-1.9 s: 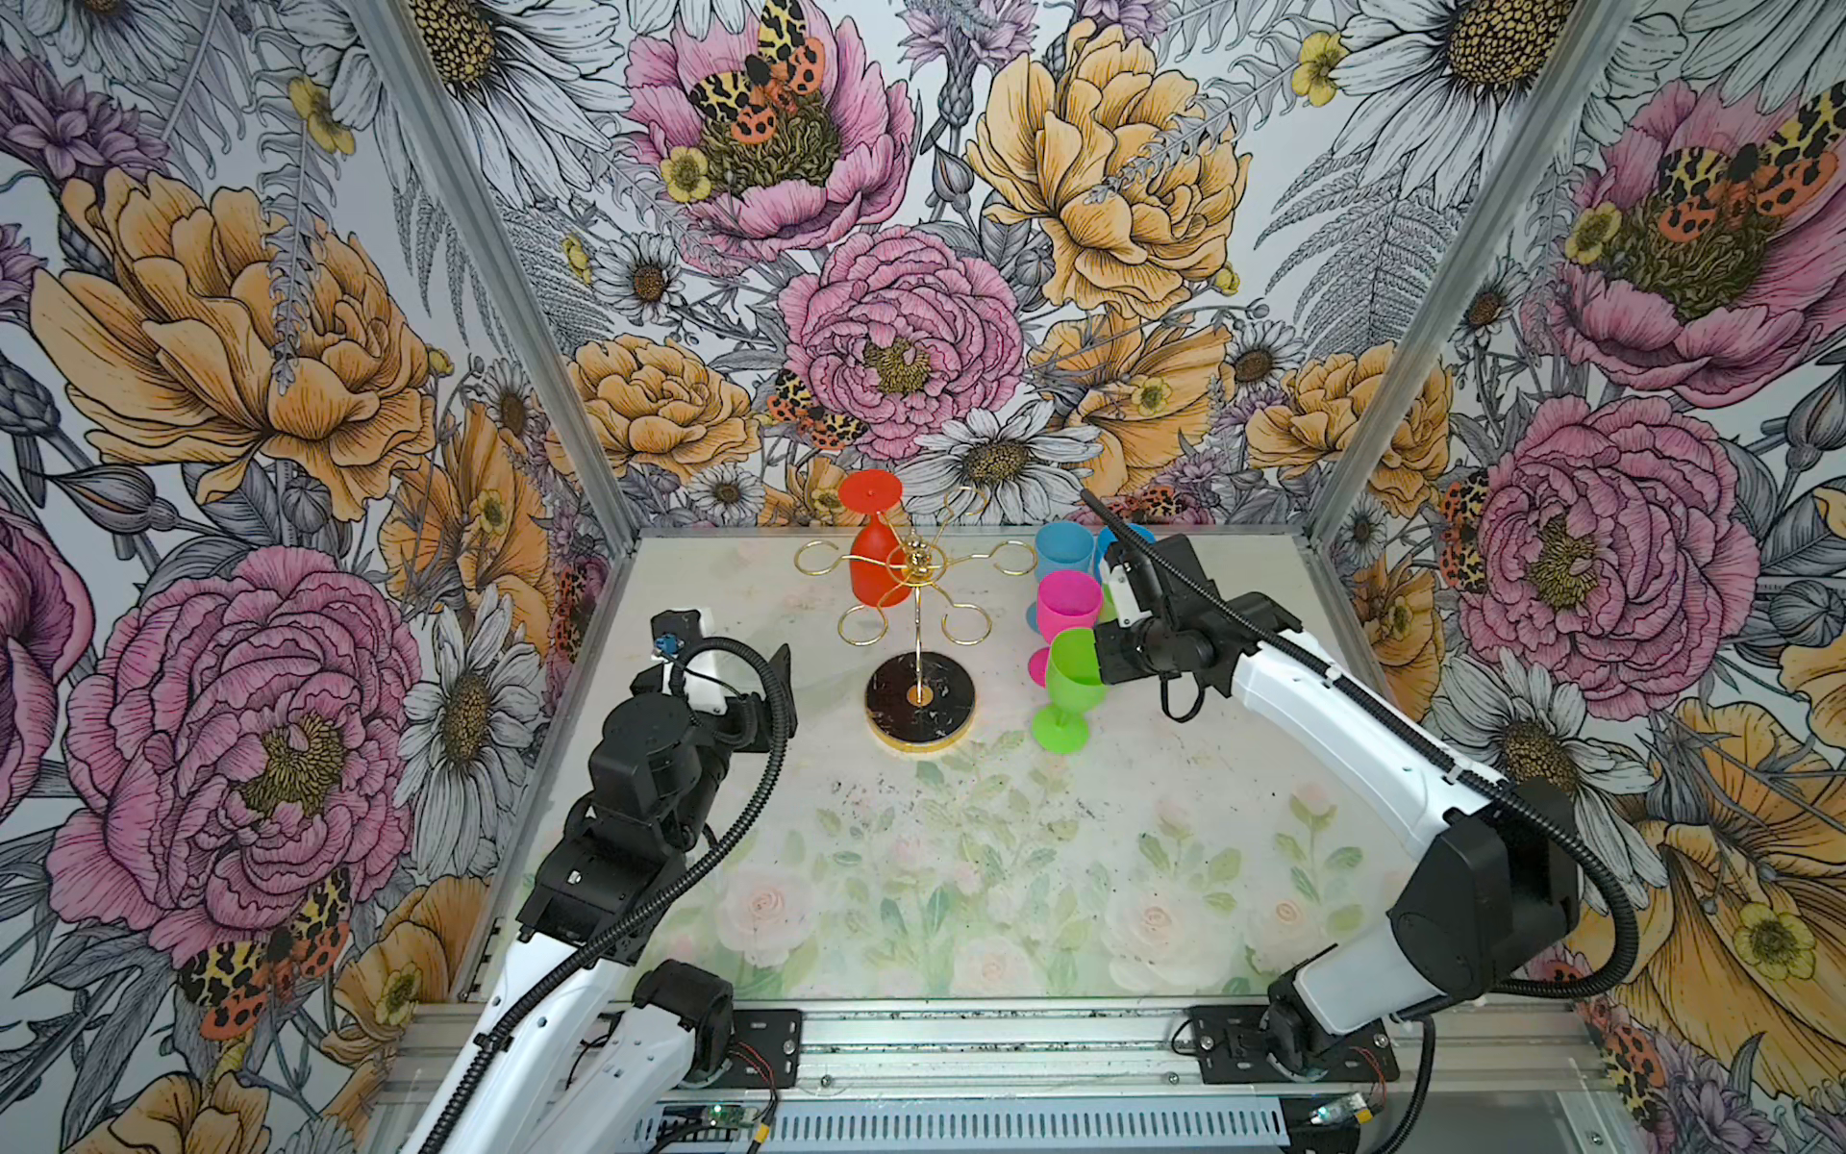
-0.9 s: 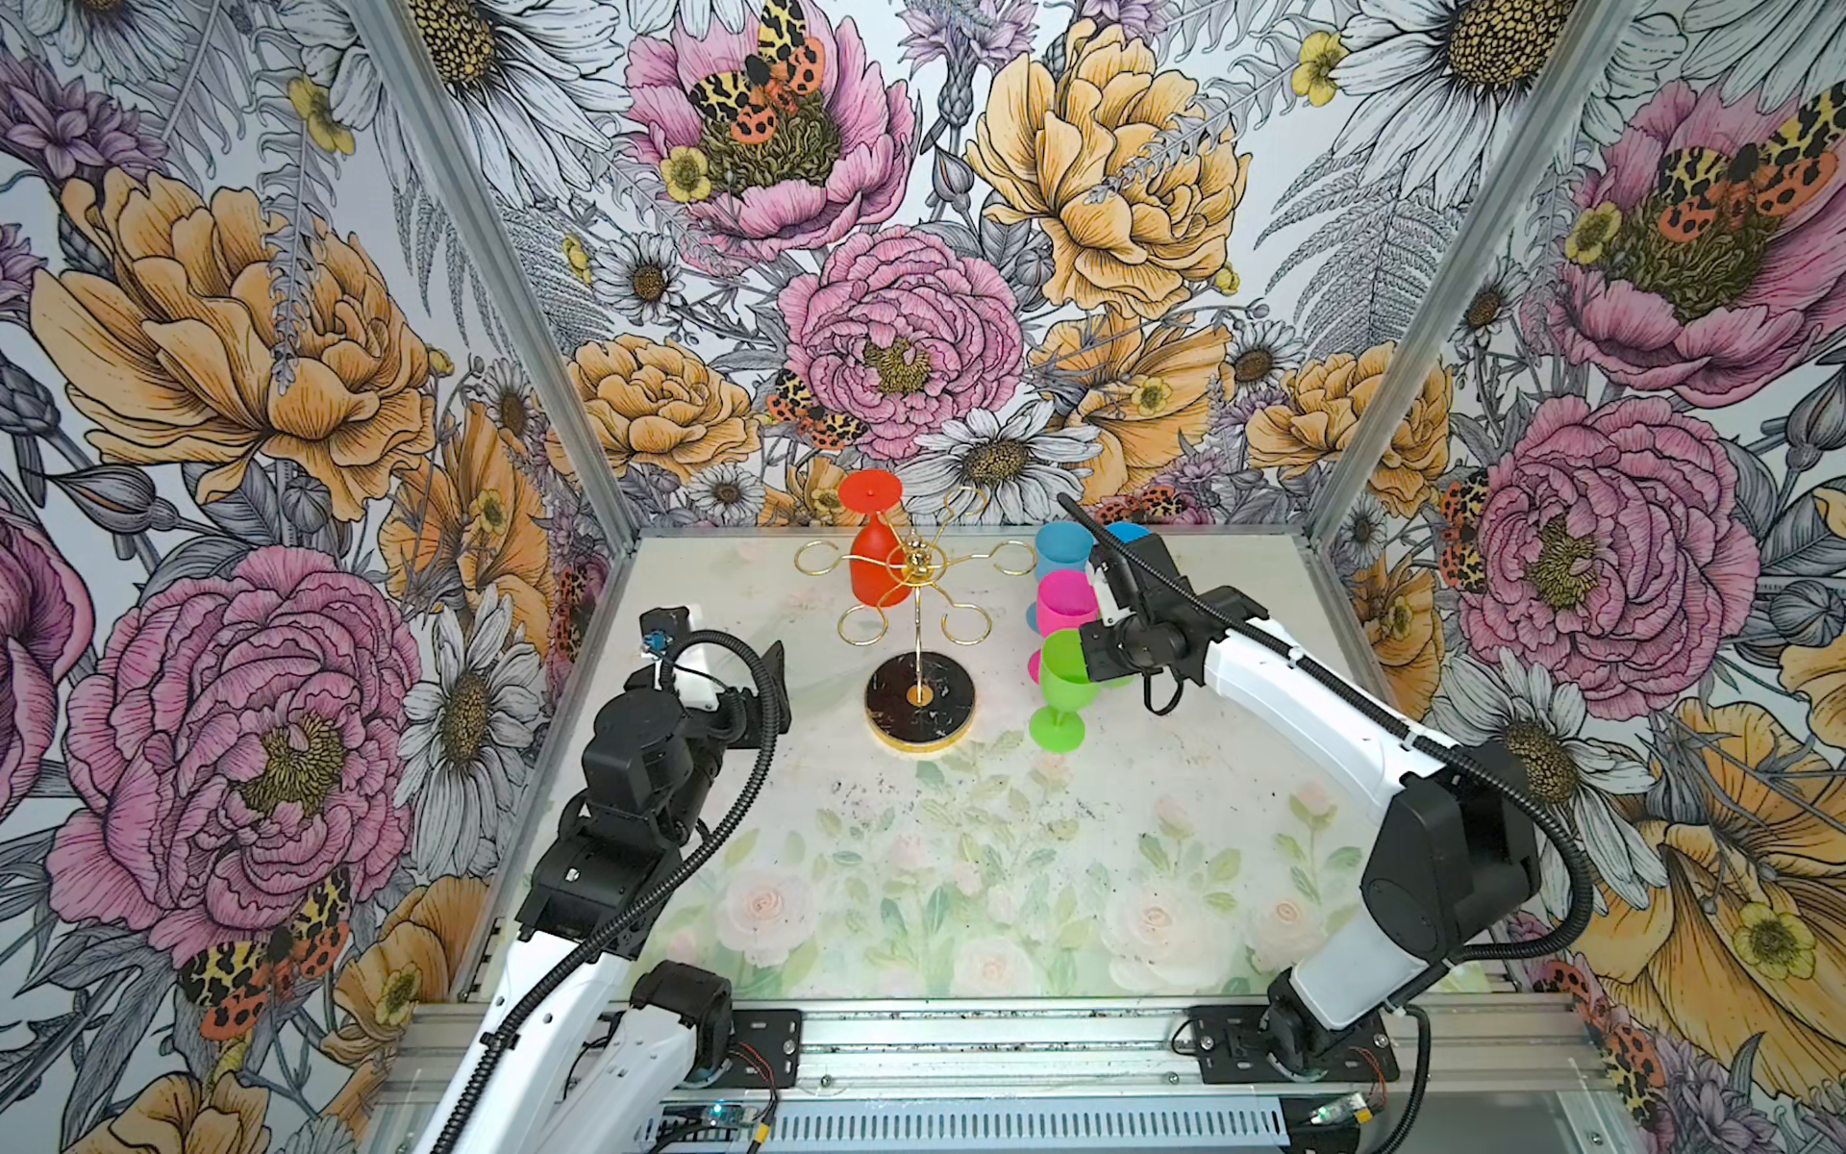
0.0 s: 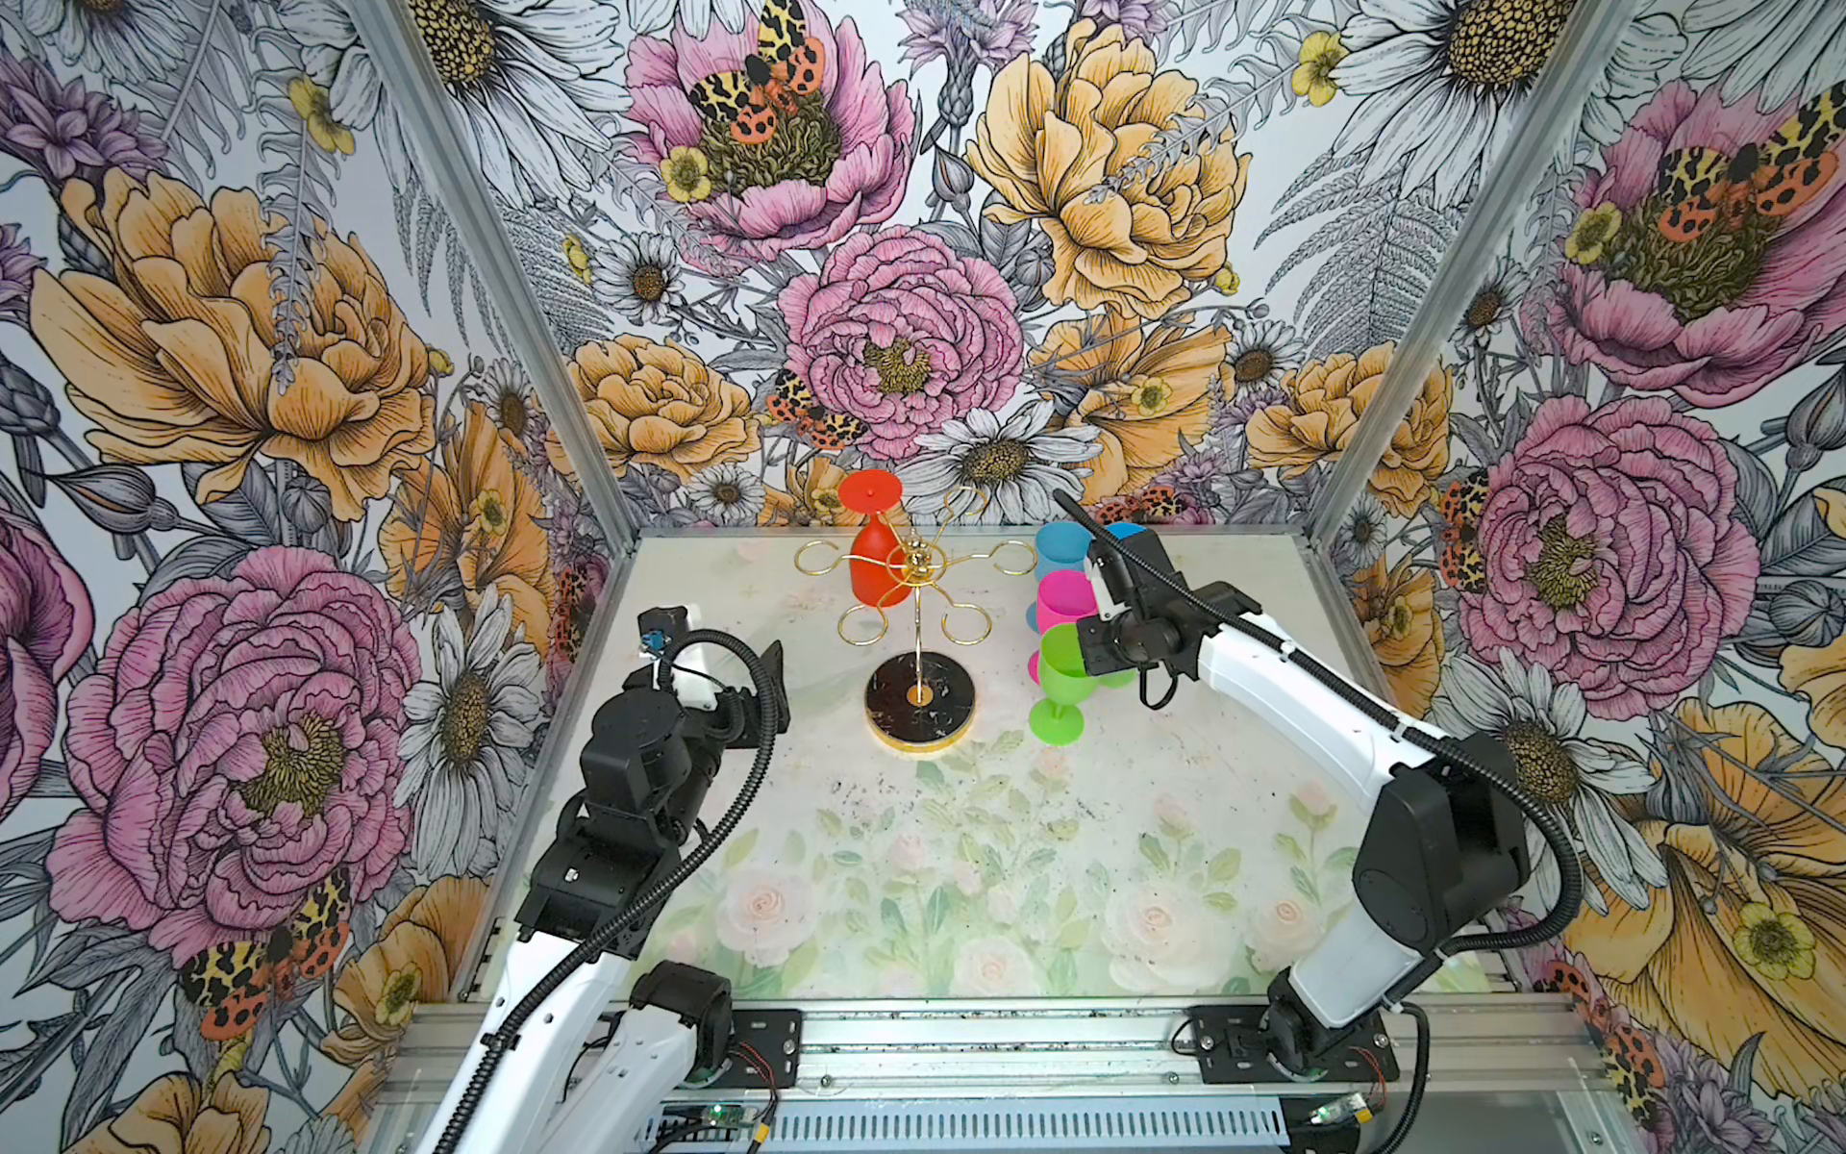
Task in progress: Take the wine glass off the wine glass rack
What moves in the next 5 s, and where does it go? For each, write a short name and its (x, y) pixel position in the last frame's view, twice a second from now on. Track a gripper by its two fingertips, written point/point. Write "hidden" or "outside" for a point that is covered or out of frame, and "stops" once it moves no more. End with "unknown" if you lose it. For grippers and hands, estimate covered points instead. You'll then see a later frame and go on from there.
robot's left gripper: (692, 650)/(777, 647) (692, 650)/(776, 647) (686, 647)/(770, 643) (687, 585)/(765, 576) (744, 535)/(793, 517) (787, 501)/(817, 481) (818, 493)/(843, 474) (838, 494)/(857, 479) stops
robot's right gripper: (1100, 642)/(1101, 642) (1090, 644)/(1108, 640) (1074, 625)/(1116, 616) (1071, 673)/(1112, 658) (1071, 701)/(1106, 682) (1072, 717)/(1104, 696) stops

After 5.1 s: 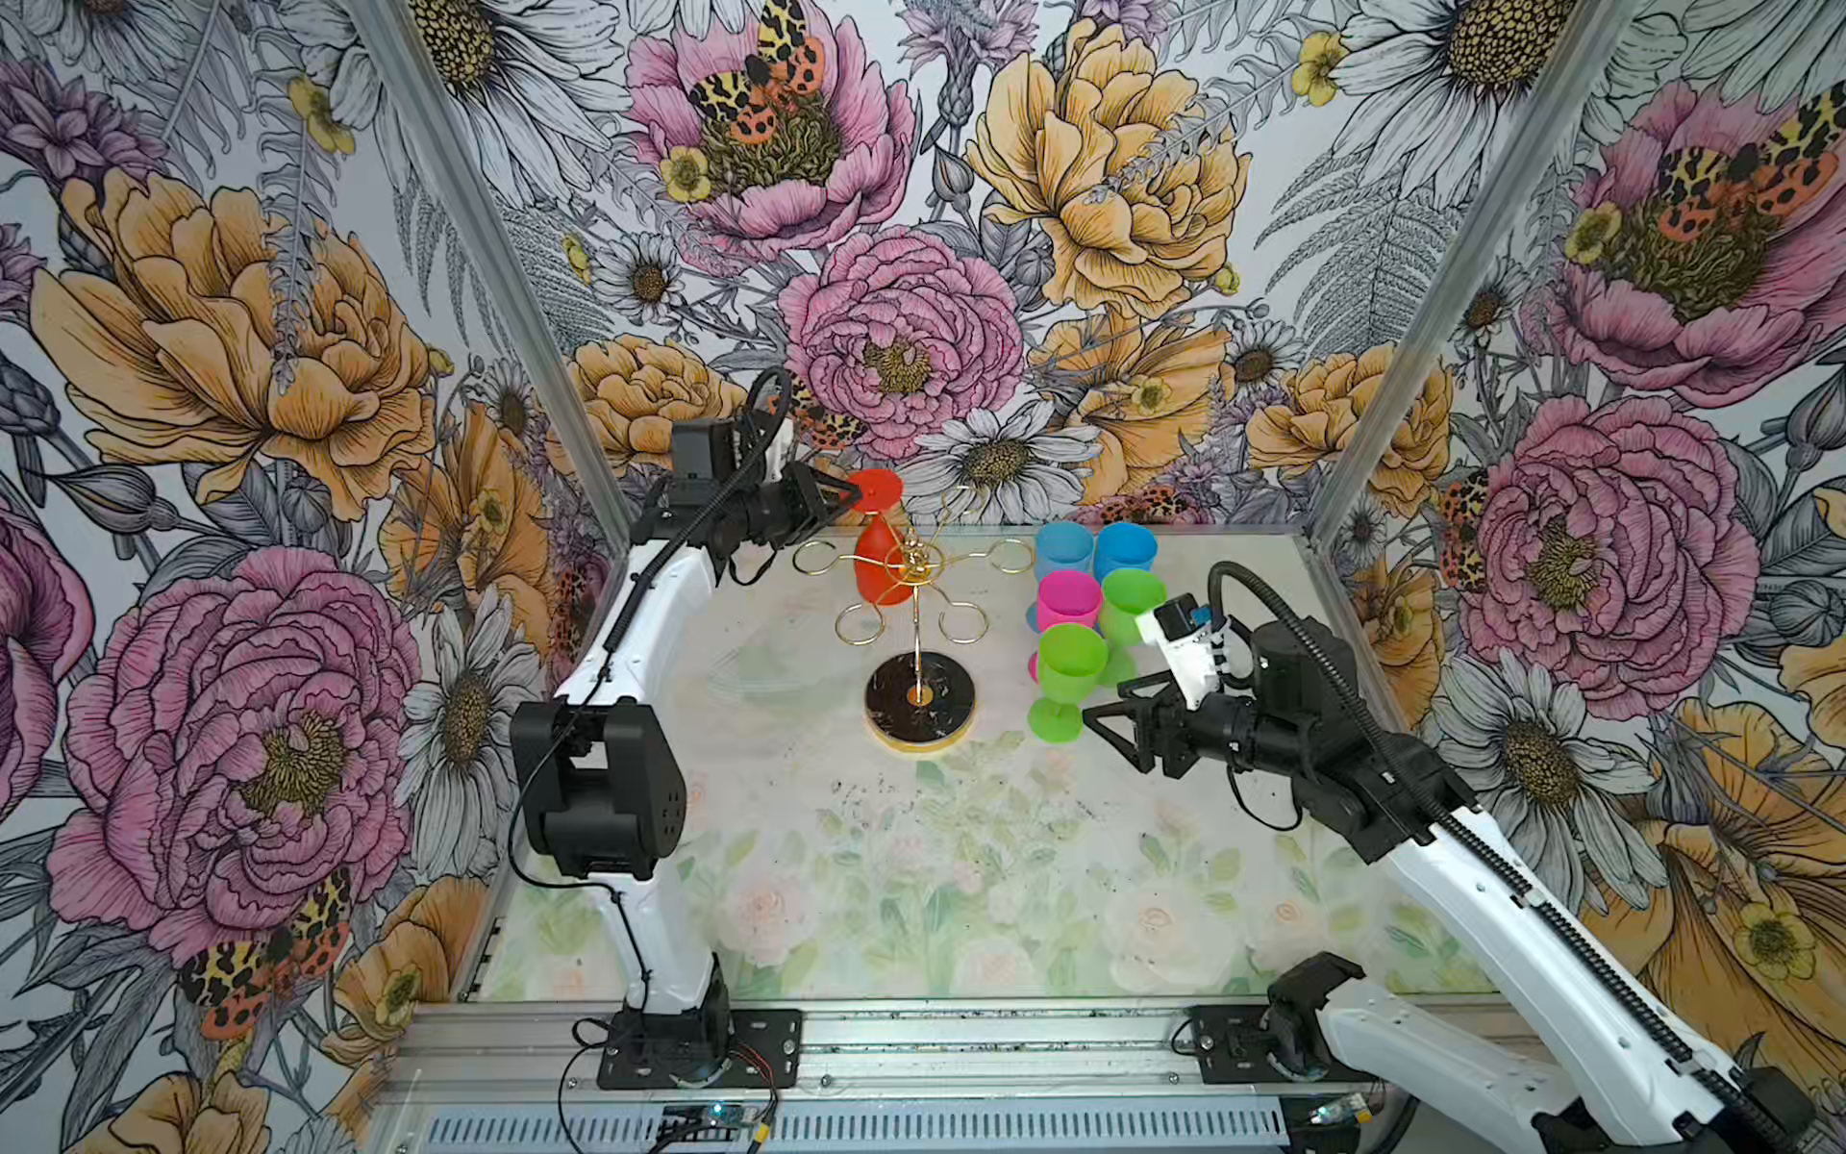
red wine glass: (880, 542) (868, 536) (855, 529) (847, 523) (852, 525) (864, 529) (878, 536) (885, 534) (890, 516) (861, 500) (805, 486)
robot's left gripper: (851, 499)/(859, 491) (851, 493)/(856, 488) (850, 485)/(852, 484) (850, 488)/(851, 486) (853, 488)/(855, 486) (865, 490)/(866, 488) (877, 498)/(879, 496) (886, 494)/(887, 493) (888, 487)/(889, 485) (877, 458)/(879, 456) (812, 446)/(814, 445)

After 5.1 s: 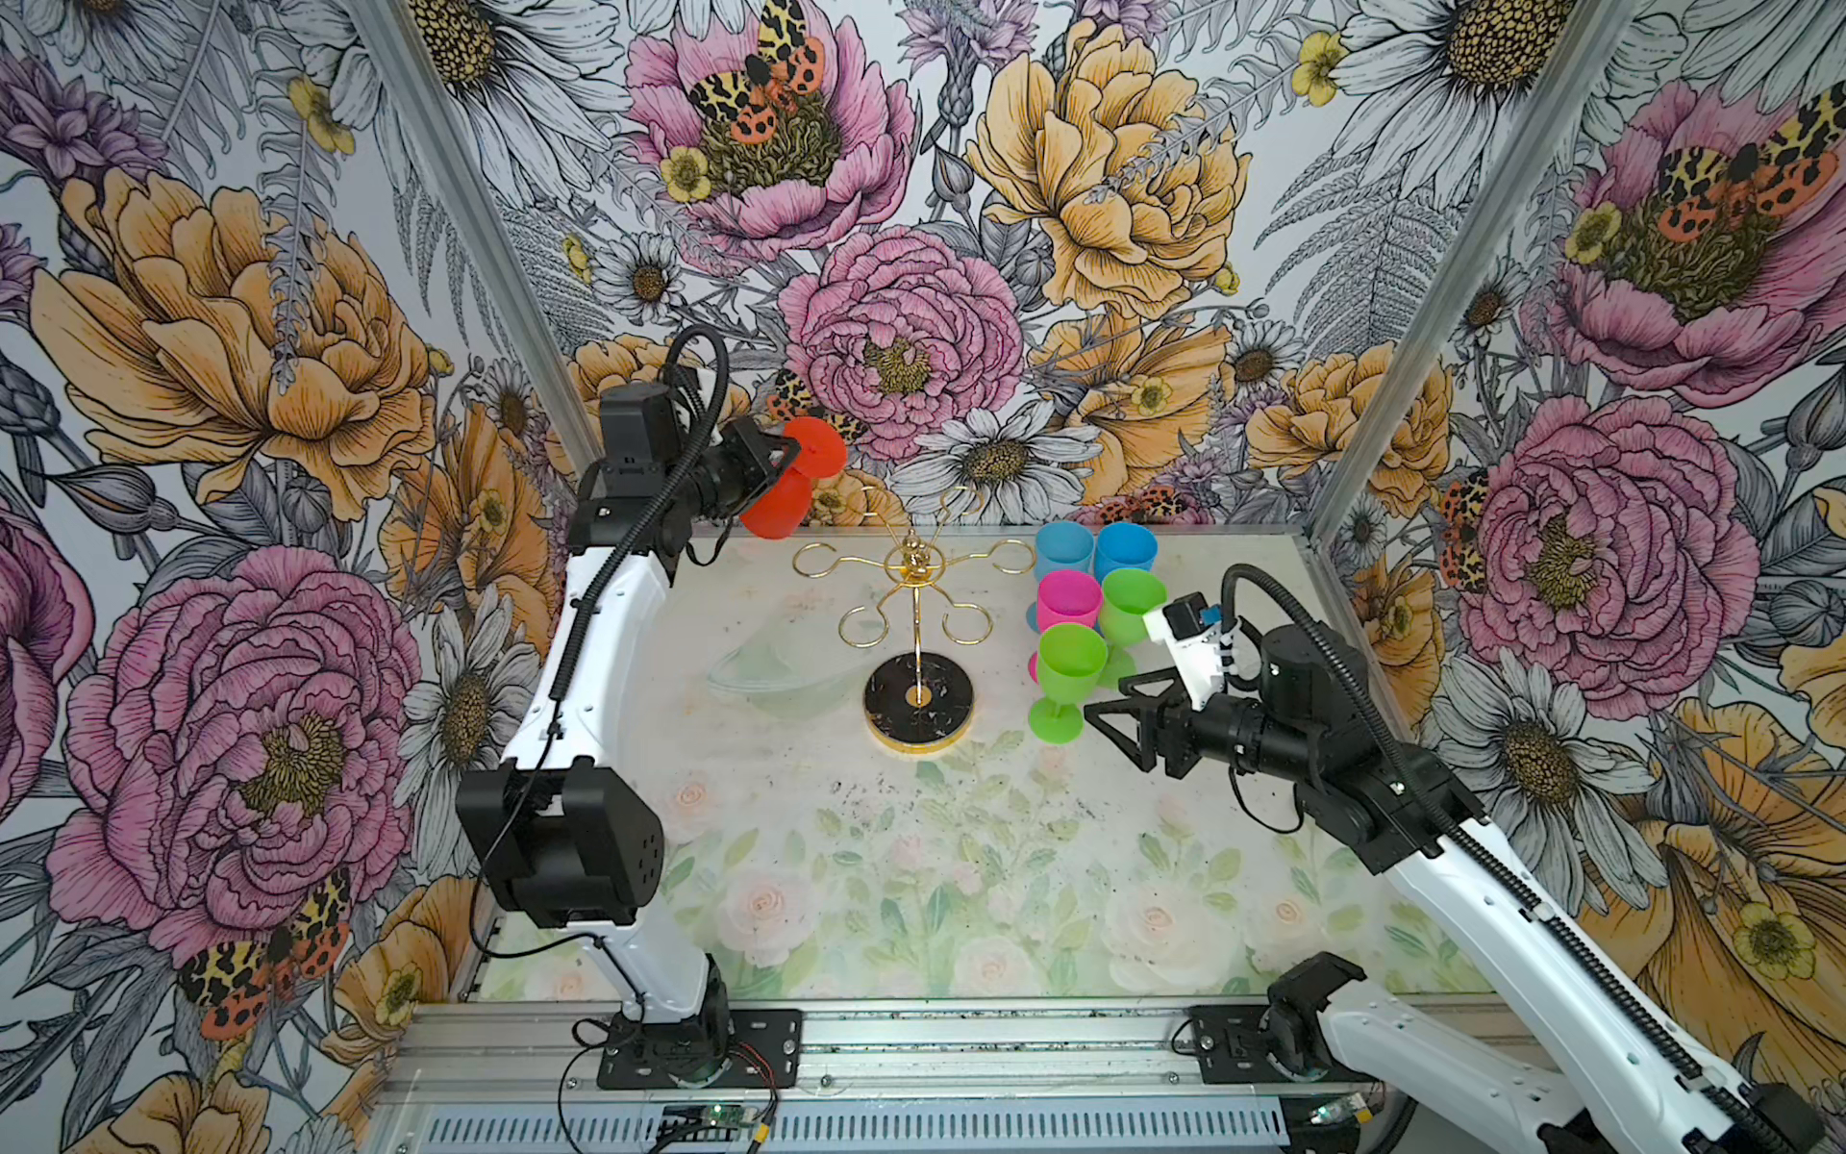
red wine glass: (790, 482) (732, 519) (726, 587) (804, 696) (906, 788) (961, 797) (979, 782) (973, 770) (975, 759) stops
robot's left gripper: (794, 446)/(795, 444) (725, 493)/(727, 492) (739, 588)/(741, 588) (804, 706)/(806, 705) (900, 798)/(902, 799) (991, 843)/(993, 846) (1002, 849)/(1004, 853) (977, 861)/(978, 864) (967, 845)/(967, 848) (959, 838)/(958, 841) (956, 832)/(955, 834)
robot's right gripper: (1085, 711)/(1118, 687) (1083, 709)/(1115, 685) (1076, 694)/(1110, 675) (1075, 688)/(1112, 675) (1070, 688)/(1109, 679) (1065, 693)/(1103, 686) (1067, 704)/(1107, 698) (1049, 707)/(1087, 700) (1030, 682)/(1066, 674) (1011, 690)/(1044, 681) (1003, 699)/(1026, 694)

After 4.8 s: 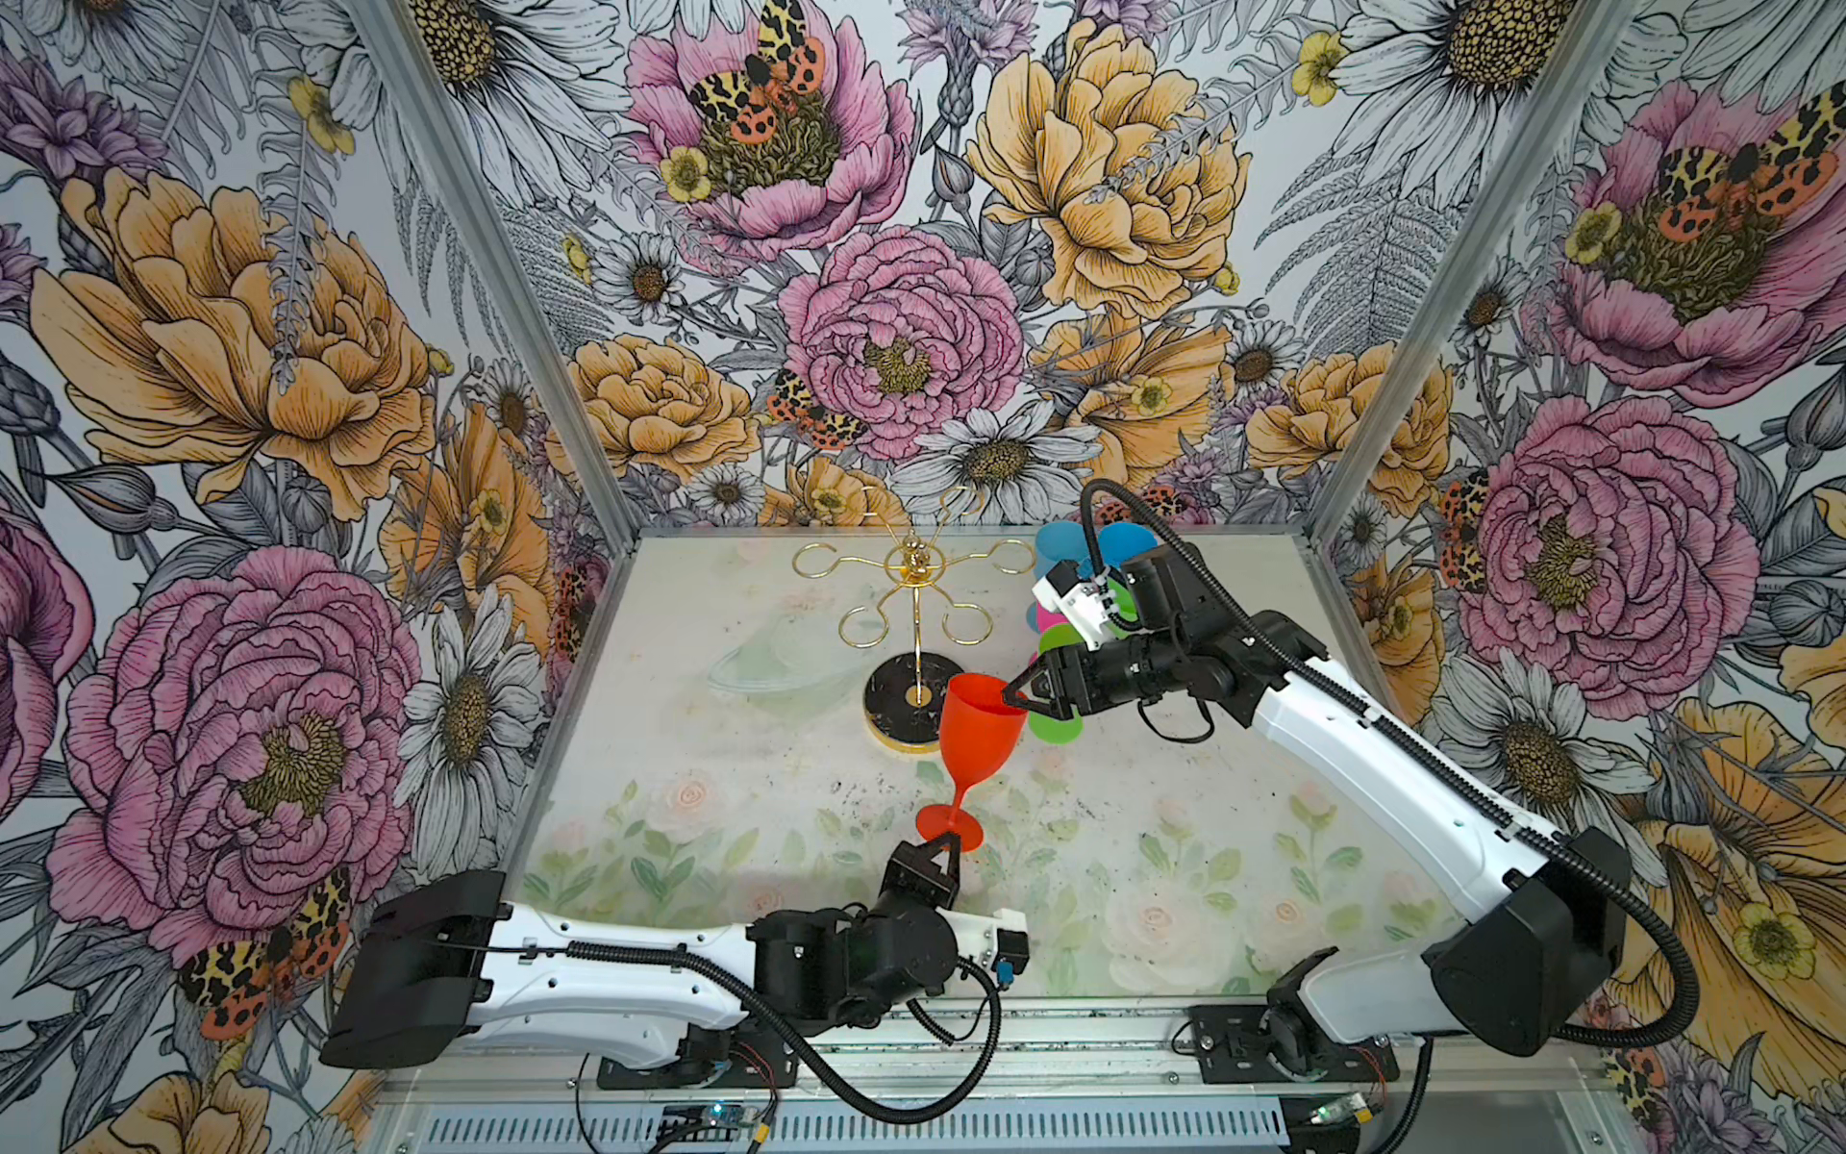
red wine glass: (975, 747) (978, 744) (974, 746) (988, 746) (1029, 744) (1070, 741) (1116, 729) (1135, 712) (1138, 699) (1137, 690) (1133, 682)
robot's left gripper: (955, 835)/(954, 837) (952, 830)/(951, 832) (945, 832)/(944, 834) (951, 822)/(941, 847) (958, 797)/(970, 856) (887, 740)/(956, 797) (797, 723)/(879, 749) (768, 728)/(853, 744) stops
robot's right gripper: (1006, 696)/(1033, 690) (1005, 700)/(1018, 697) (1006, 700)/(1008, 700) (1018, 692)/(1019, 691) (1062, 676)/(1063, 675) (1106, 700)/(1107, 700) (1156, 696)/(1157, 695) (1178, 681)/(1179, 681) (1178, 666)/(1180, 666) (1175, 657)/(1177, 657) (1172, 652)/(1173, 652)

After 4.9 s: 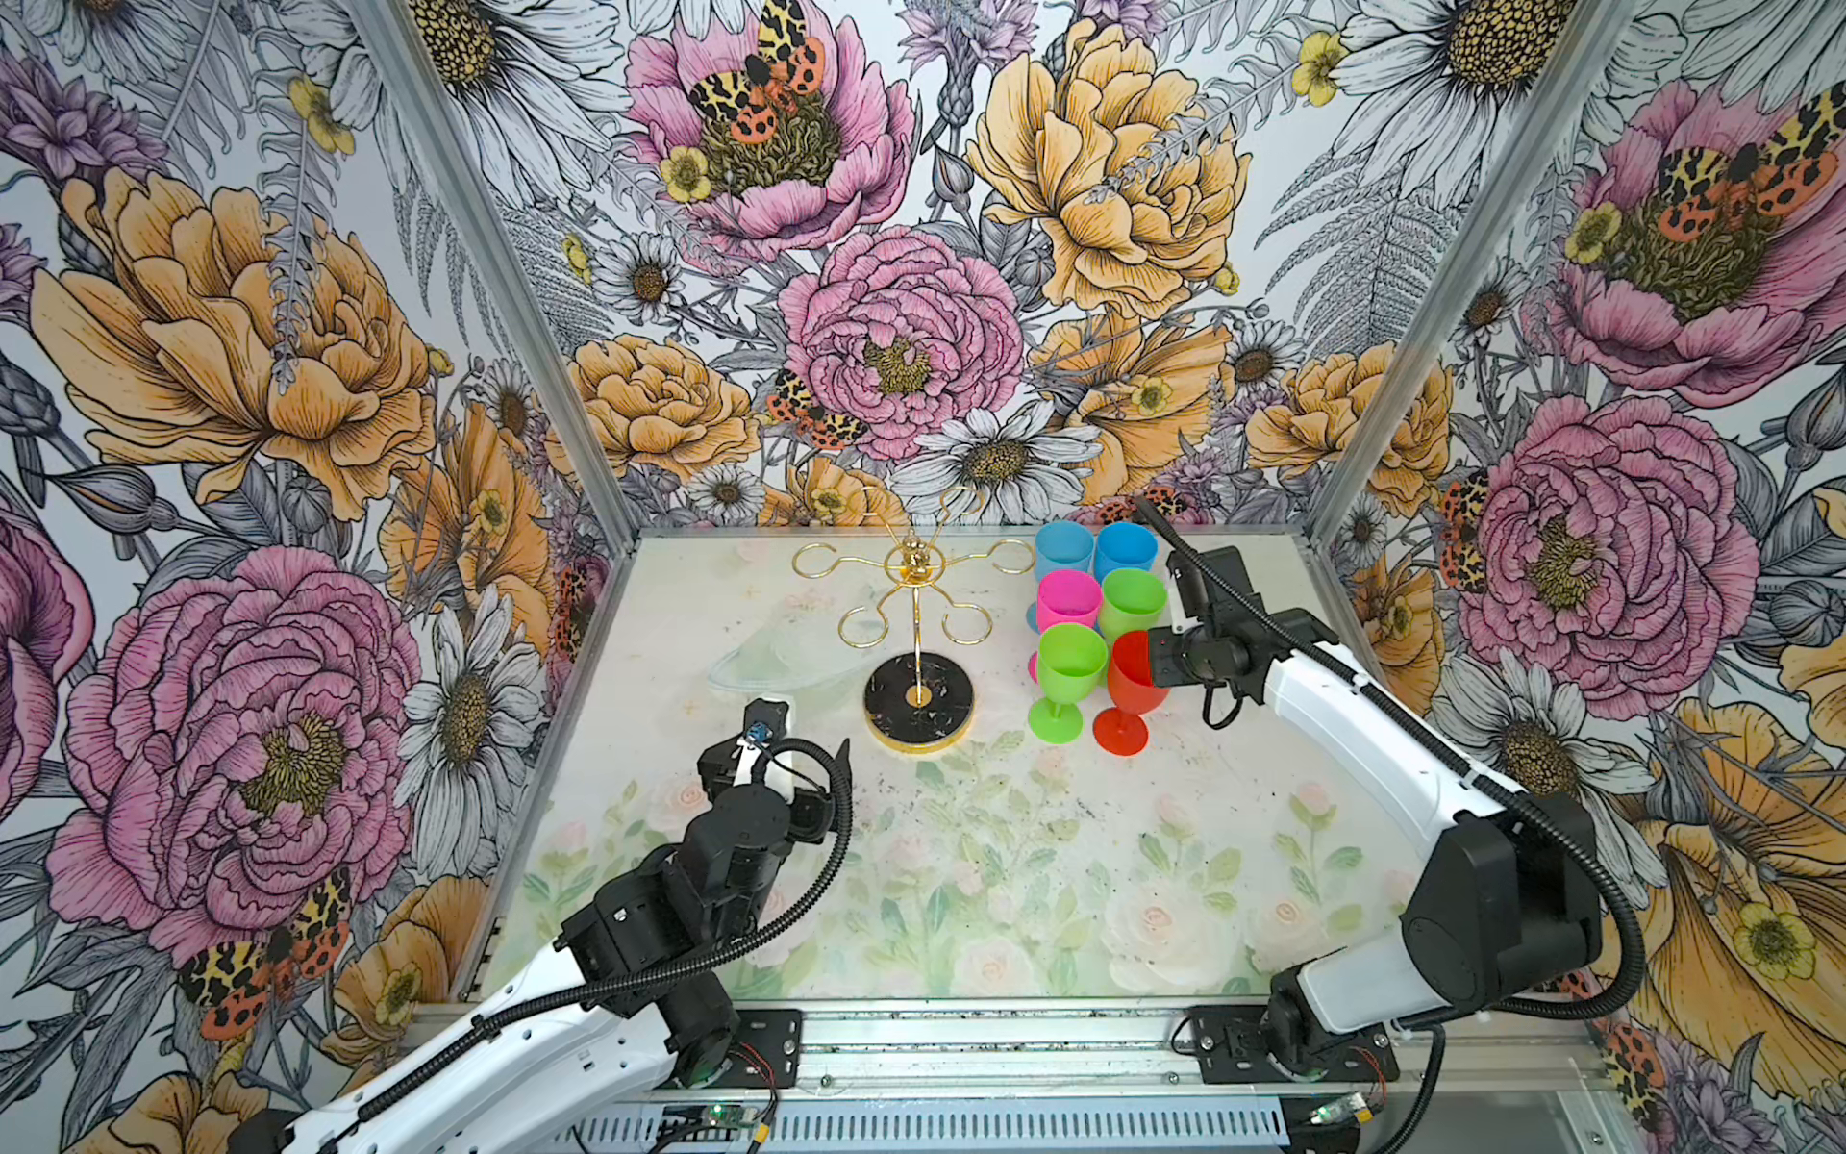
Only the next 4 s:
robot's left gripper: (758, 730)/(846, 744) (758, 730)/(846, 744) (759, 731)/(848, 745) (744, 723)/(832, 731) (690, 691)/(775, 679) (685, 689)/(762, 677) (700, 675)/(774, 669) stops
robot's right gripper: (1173, 654)/(1175, 654) (1170, 646)/(1172, 646) (1157, 645)/(1179, 643) (1170, 609)/(1215, 607) (1217, 592)/(1289, 600) (1247, 645)/(1320, 663) (1237, 670)/(1310, 689) (1221, 676)/(1294, 691) (1219, 670)/(1293, 685)

